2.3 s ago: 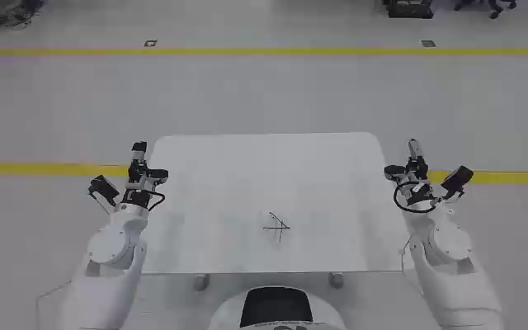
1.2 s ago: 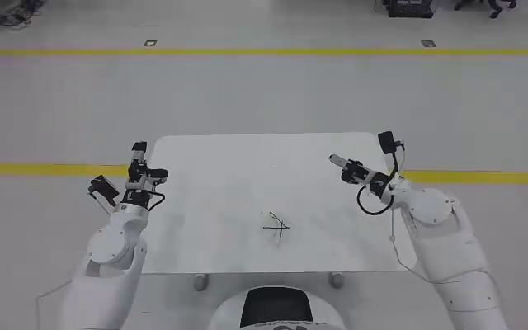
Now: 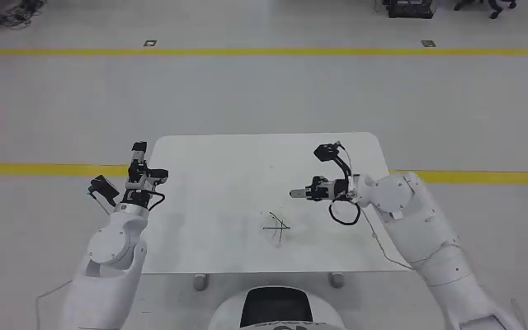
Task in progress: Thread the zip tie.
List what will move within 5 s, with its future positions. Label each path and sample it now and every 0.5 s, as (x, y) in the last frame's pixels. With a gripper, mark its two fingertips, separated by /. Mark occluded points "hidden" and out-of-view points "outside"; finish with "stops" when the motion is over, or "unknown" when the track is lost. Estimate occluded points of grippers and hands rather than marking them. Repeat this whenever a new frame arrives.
robot's right gripper: (291, 194)/(316, 186) (282, 199)/(307, 188) (275, 210)/(300, 187) (273, 218)/(296, 188) (272, 231)/(291, 196) (274, 237)/(296, 202) (274, 238)/(296, 204) (266, 232)/(292, 201) (264, 234)/(290, 203) (264, 234)/(291, 204) (273, 230)/(286, 215)

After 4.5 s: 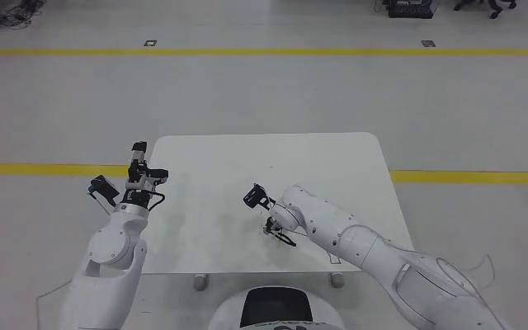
robot's right gripper: (264, 234)/(291, 204) (273, 230)/(286, 215) (275, 229)/(284, 218) (276, 226)/(284, 218) (277, 226)/(283, 219) (277, 226)/(282, 220) (277, 224)/(282, 219) (280, 222)/(280, 222) (278, 218)/(278, 218) (279, 217)/(279, 217) (279, 213)/(279, 213)

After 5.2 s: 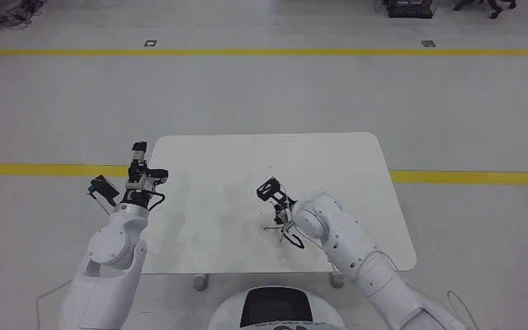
black zip tie: (276, 216) (276, 214) (275, 214) (283, 203) (286, 195) (288, 189) (290, 182) stops
robot's left gripper: (161, 173)/(141, 144) (161, 173)/(141, 144) (161, 173)/(141, 144) (161, 173)/(141, 144) (161, 173)/(141, 144) (161, 173)/(141, 144) (178, 163)/(166, 138) (203, 168)/(200, 149) (235, 184)/(247, 183) (241, 190)/(264, 206) (252, 193)/(280, 219)
robot's right gripper: (278, 213)/(278, 213) (275, 212)/(275, 212) (274, 214)/(274, 214) (281, 206)/(281, 206) (282, 200)/(282, 200) (285, 189)/(285, 189) (286, 184)/(286, 184) stops

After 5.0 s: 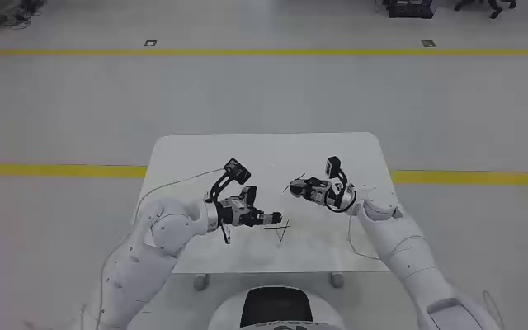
black zip tie: (293, 181) (294, 182) (296, 183) (297, 183) (292, 190) stops
robot's left gripper: (252, 193)/(280, 219) (262, 186)/(289, 224) (268, 179)/(294, 221) (271, 181)/(285, 228) (273, 181)/(282, 229) (280, 170)/(286, 219) (283, 172)/(284, 220) (278, 173)/(279, 220) (276, 172)/(279, 217) (281, 186)/(282, 200) (282, 187)/(283, 195)
robot's right gripper: (290, 184)/(290, 184) (292, 184)/(292, 184) (292, 185)/(292, 185) (294, 185)/(294, 185) (289, 191)/(288, 192) stops

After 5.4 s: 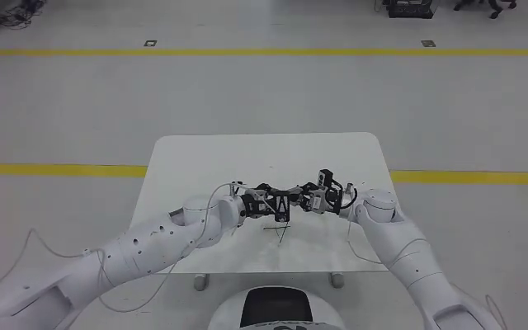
black zip tie: (288, 191) (279, 188) (273, 186) (270, 186) (269, 190) (269, 192) (271, 192) (274, 191) (278, 193) (282, 200) (285, 206)
robot's left gripper: (283, 191)/(283, 192) (278, 188)/(278, 188) (272, 184)/(272, 185) (266, 184)/(266, 185) (265, 189)/(265, 189) (263, 192)/(263, 192) (266, 194)/(266, 194) (265, 194)/(265, 194) (268, 194)/(268, 194) (273, 202)/(273, 202) (275, 208)/(275, 208)
robot's right gripper: (285, 193)/(285, 193) (290, 179)/(287, 204) (296, 173)/(294, 210) (301, 172)/(299, 206) (304, 178)/(304, 206) (308, 178)/(307, 200) (311, 190)/(309, 205) (312, 192)/(308, 207) (316, 199)/(308, 214) stops

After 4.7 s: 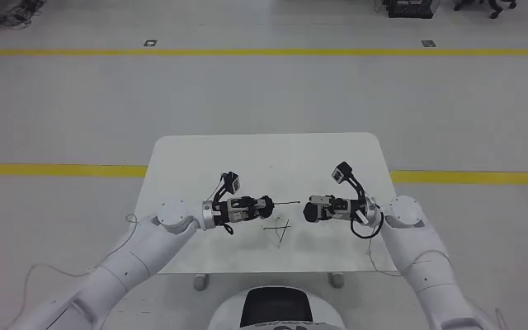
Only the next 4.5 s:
black zip tie: (283, 203) (287, 209) (290, 213) stops
robot's left gripper: (273, 204)/(273, 204) (276, 210)/(276, 210) (278, 214)/(278, 214) (277, 214)/(277, 214) (277, 215)/(277, 214) (278, 217)/(278, 216) (278, 216)/(278, 216) (272, 225)/(273, 201) (272, 223)/(278, 197) (277, 220)/(283, 195)
robot's right gripper: (312, 199)/(305, 214) (315, 197)/(304, 215) (305, 205)/(301, 213) (302, 211)/(301, 213) stops

